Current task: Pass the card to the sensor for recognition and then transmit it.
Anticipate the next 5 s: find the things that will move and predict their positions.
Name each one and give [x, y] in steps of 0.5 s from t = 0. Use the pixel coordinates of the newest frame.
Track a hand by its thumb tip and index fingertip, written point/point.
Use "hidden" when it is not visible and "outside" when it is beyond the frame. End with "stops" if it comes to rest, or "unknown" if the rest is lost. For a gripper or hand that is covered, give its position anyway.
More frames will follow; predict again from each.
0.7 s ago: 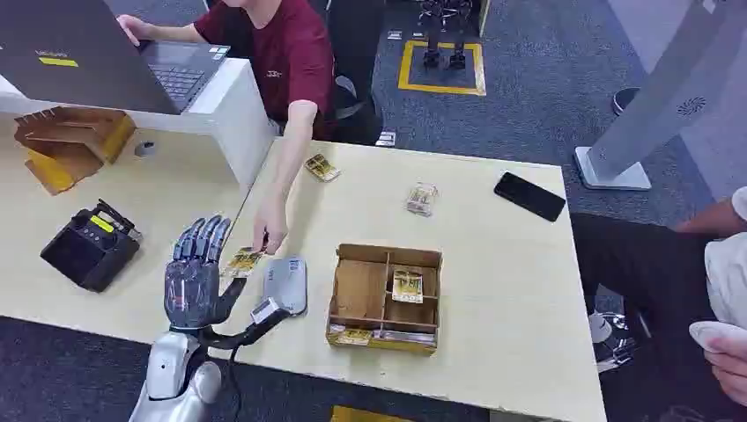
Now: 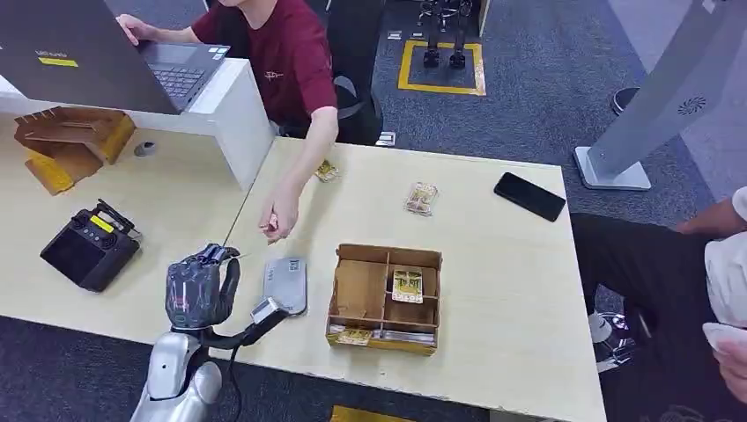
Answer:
yellow printed card: [231, 258] [242, 267] [254, 277] [265, 286] [277, 291] [266, 259] [254, 227] [196, 160] [188, 149] [204, 118] [230, 55]
yellow printed card: [265, 235] [283, 195] [302, 154] [295, 105] [252, 44] [257, 51] [261, 58] [308, 147] [316, 165] stops
five-fingered robot hand: [235, 260]/[232, 251] [241, 270]/[239, 260] [248, 281]/[245, 270] [257, 288]/[253, 276] [270, 291]/[264, 276] [258, 261]/[250, 247] [246, 231]/[236, 218] [195, 165]/[171, 155] [189, 154]/[163, 143] [211, 161]/[172, 135] [261, 207]/[212, 149]
right-side hand of person in red shirt: [264, 227]/[271, 240] [284, 188]/[290, 200] [303, 148]/[308, 159] [299, 99]/[301, 108] [259, 36]/[256, 41] [261, 44]/[257, 51] [263, 52]/[259, 61] [309, 135]/[319, 141] [258, 144]/[264, 152] [224, 112]/[221, 121] [241, 58]/[230, 64]
hand of person in white shirt: [717, 345]/[715, 358] [719, 333]/[702, 345] [722, 320]/[689, 332] [714, 311]/[674, 323] [691, 307]/[659, 322] [714, 298]/[695, 316] [736, 289]/[731, 310] [680, 256]/[659, 279] [675, 252]/[649, 277] [679, 254]/[652, 281] outside

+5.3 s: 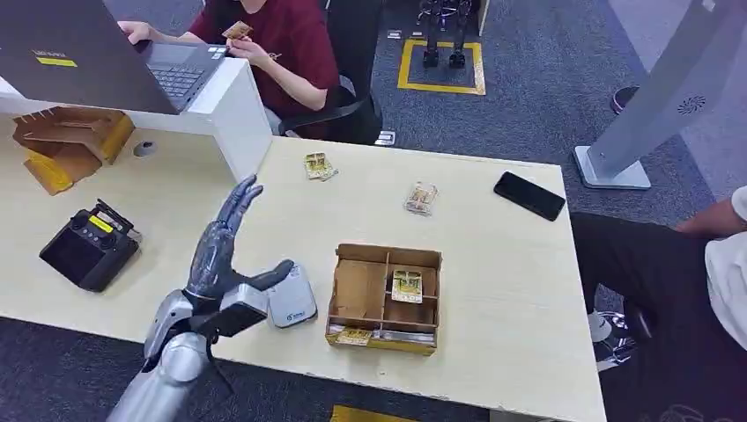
yellow printed card: [237, 30] [222, 42] [222, 42] [221, 43] [216, 41] [223, 40] [235, 52] [234, 64] [231, 70] stops
yellow printed card: [354, 337] [354, 337] [354, 337] [354, 337] [354, 337] [354, 337] [353, 332] [353, 329] [323, 283] [251, 182] [212, 132]
five-fingered robot hand: [289, 265]/[259, 188] [314, 339]/[315, 282] [322, 361]/[328, 307] [336, 371]/[343, 315] [353, 372]/[363, 316] [364, 363]/[373, 308] [361, 340]/[363, 312] [356, 330]/[354, 319] [327, 285]/[326, 275] [254, 185]/[257, 176] [215, 135]/[215, 126]
right-side hand of person in red shirt: [243, 38]/[228, 42] [232, 47]/[225, 43] [230, 47]/[239, 33] [229, 47]/[236, 32] [228, 44]/[223, 42] [234, 41]/[224, 44] [246, 46]/[239, 52] [250, 46]/[243, 59] [248, 48]/[244, 59] [249, 67]/[249, 84] [244, 103]/[246, 128]
left-side hand of person in red shirt: [142, 36]/[132, 42] [142, 36]/[132, 42] [142, 36]/[132, 42] [142, 36]/[132, 41] [142, 36]/[131, 40] [142, 36]/[131, 40] [142, 36]/[131, 40] [142, 36]/[131, 40] [149, 37]/[134, 42] [158, 39]/[140, 46] [158, 40]/[140, 45]
hand of person in white shirt: outside outside [742, 285]/[740, 304] [736, 269]/[733, 289] [708, 265]/[706, 285] [695, 266]/[689, 283] [694, 269]/[685, 286] [722, 261]/[716, 278] outside outside [726, 263]/[709, 277]

